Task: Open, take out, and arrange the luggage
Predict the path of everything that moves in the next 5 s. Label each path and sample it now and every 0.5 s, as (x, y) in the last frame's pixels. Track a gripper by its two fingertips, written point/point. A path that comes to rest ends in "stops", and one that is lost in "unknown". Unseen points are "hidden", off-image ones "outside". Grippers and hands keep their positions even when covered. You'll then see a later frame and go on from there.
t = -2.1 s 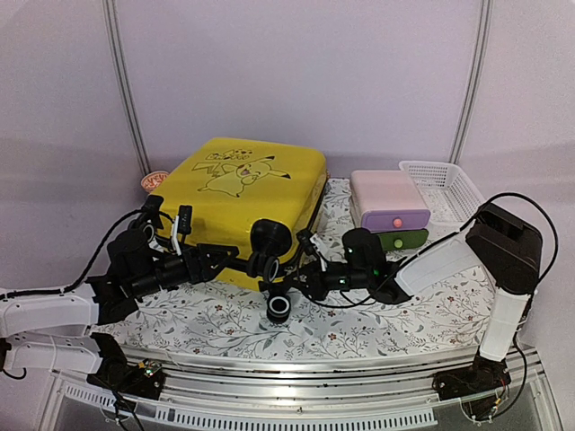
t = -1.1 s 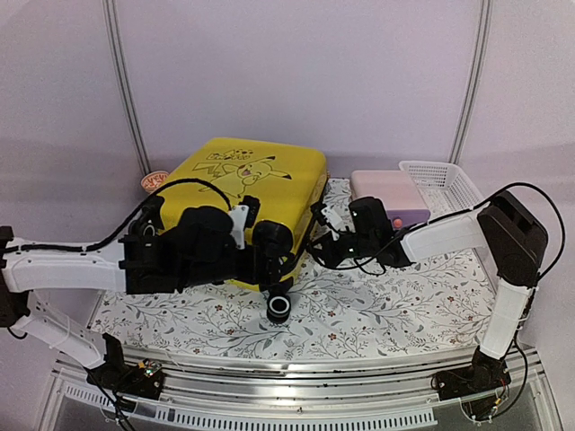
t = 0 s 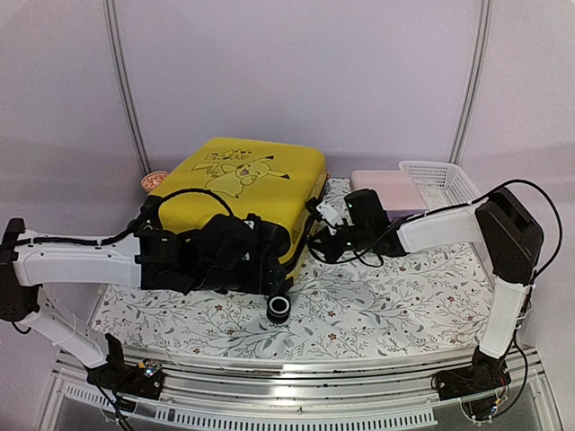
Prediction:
yellow Pikachu suitcase: (241, 214) (241, 214) (228, 219) (224, 222) (223, 223) (223, 223) (223, 223) (223, 223) (224, 221) (234, 212) (234, 212)
robot's left gripper: (253, 272)/(284, 275) (259, 275)/(275, 277) (215, 278)/(229, 279) (202, 293)/(214, 295) (195, 291)/(216, 291) (173, 280)/(189, 265) (173, 282)/(187, 260) (169, 258)/(181, 234) (170, 247)/(178, 224) (171, 229)/(184, 214) (194, 240)/(214, 243)
robot's right gripper: (311, 241)/(311, 240) (315, 232)/(315, 232) (322, 206)/(323, 205) (321, 200)/(325, 198) (327, 190)/(336, 184) (318, 183)/(336, 175) (301, 168)/(317, 173) (288, 166)/(301, 172) (284, 205)/(293, 203) (286, 215)/(304, 208) (300, 198)/(323, 192)

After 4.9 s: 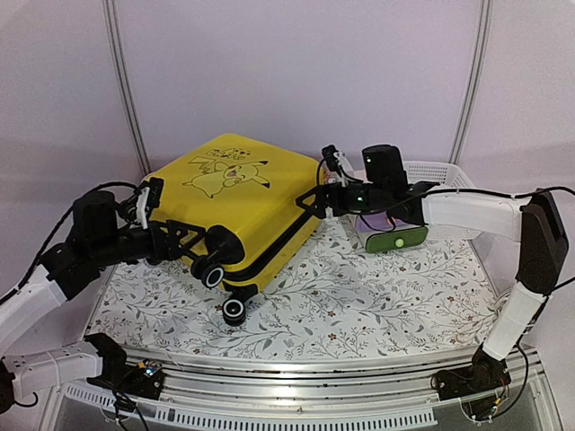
yellow Pikachu suitcase: (234, 212) (231, 213) (228, 213) (223, 215) (210, 218) stops
robot's left gripper: (189, 232)/(207, 233) (213, 263)/(233, 272) (198, 259)/(212, 263) (166, 258)/(180, 256) (153, 253)/(165, 250) (150, 244)/(161, 239) stops
robot's right gripper: (298, 202)/(321, 196) (303, 194)/(326, 190) (305, 192)/(328, 187) (306, 166)/(330, 166) (305, 184)/(321, 167) (302, 204)/(313, 189) (302, 197)/(305, 190) (297, 194)/(301, 183) (306, 209)/(310, 196) (309, 223)/(313, 208) (307, 214)/(312, 198)

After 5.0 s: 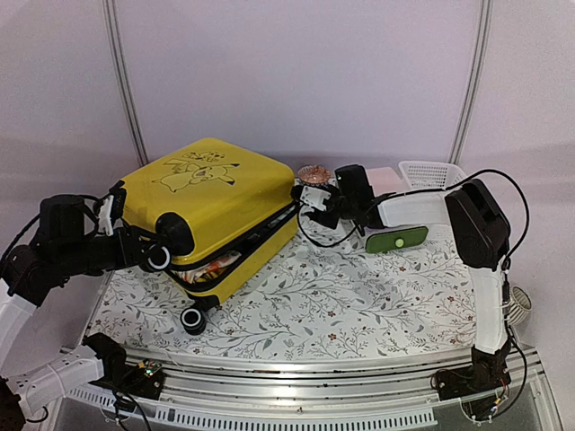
yellow Pikachu suitcase: (208, 219) (208, 219) (207, 219) (206, 219) (204, 219) (204, 219) (204, 219) (204, 219) (207, 220) (217, 221) (227, 221)
robot's left gripper: (152, 245)/(163, 240) (152, 245)/(163, 240) (151, 243)/(162, 238) (150, 243)/(161, 238) (150, 243)/(161, 238) (150, 243)/(161, 238) (149, 242)/(161, 237) (149, 242)/(161, 237) (153, 248)/(164, 244) (176, 263)/(185, 262) (149, 237)/(156, 227)
robot's right gripper: (307, 214)/(312, 198) (302, 202)/(307, 186) (301, 200)/(305, 187) (300, 200)/(302, 188) (299, 207)/(301, 196) (298, 202)/(302, 190) (296, 204)/(298, 197) (295, 197)/(296, 196) (307, 204)/(307, 203) (340, 223)/(341, 222) (336, 250)/(337, 249)

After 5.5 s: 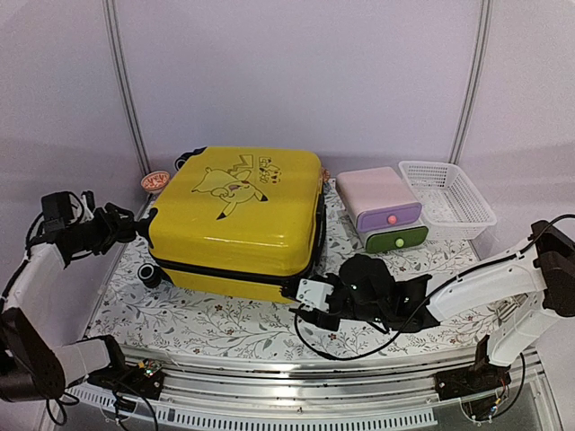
robot's left gripper: (121, 231)/(133, 214) (121, 212)/(138, 199) (186, 217)/(209, 215) (206, 200)/(235, 204) (226, 202)/(255, 210) (266, 204)/(298, 221) (242, 206)/(277, 216) (184, 242)/(212, 232) (152, 267)/(172, 248) (148, 265)/(163, 245) (142, 260)/(155, 241)
robot's right gripper: (291, 309)/(297, 288) (310, 290)/(317, 275) (305, 297)/(311, 288) (301, 289)/(302, 287) (316, 277)/(317, 276) (326, 233)/(327, 232) (331, 218)/(341, 214) (326, 163)/(339, 159) (322, 159)/(338, 165) (310, 155)/(318, 164) (306, 161)/(313, 166)

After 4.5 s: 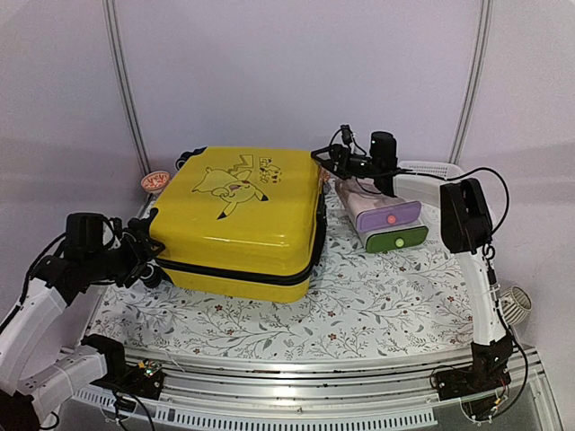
robot's left gripper: (148, 266)/(164, 247) (143, 261)/(157, 242) (140, 252)/(153, 233) (136, 223)/(149, 206) (166, 203)/(182, 197) (277, 227)/(298, 237) (295, 254)/(308, 260) (295, 258)/(306, 262) (290, 248)/(302, 252) (291, 255)/(299, 258) (290, 259)/(293, 260)
robot's right gripper: (312, 155)/(321, 164) (306, 159)/(312, 165) (297, 168)/(305, 169) (272, 209)/(283, 201) (302, 209)/(322, 198) (332, 202)/(357, 202) (345, 201)/(370, 203) (346, 206)/(370, 209) (345, 207)/(369, 209) (344, 207)/(367, 209) (340, 215)/(361, 214)

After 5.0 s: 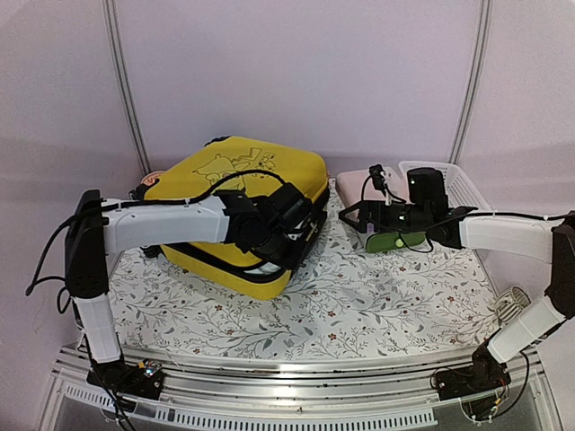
yellow Pikachu suitcase: (237, 215) (237, 215) (237, 215) (237, 215) (232, 220) (221, 230) (217, 235) stops
robot's left gripper: (290, 259)/(293, 260) (286, 256)/(294, 258) (278, 251)/(289, 255) (285, 268)/(288, 269) (262, 282)/(263, 283) (218, 313)/(219, 314) stops
robot's right gripper: (340, 215)/(361, 214) (339, 216)/(360, 215) (339, 217)/(359, 215) (338, 217)/(359, 216) (315, 246)/(335, 235) (273, 299)/(298, 274) (265, 293)/(292, 270) (262, 280)/(278, 265) (264, 276)/(268, 273) (279, 265)/(280, 264) (313, 234)/(314, 234)

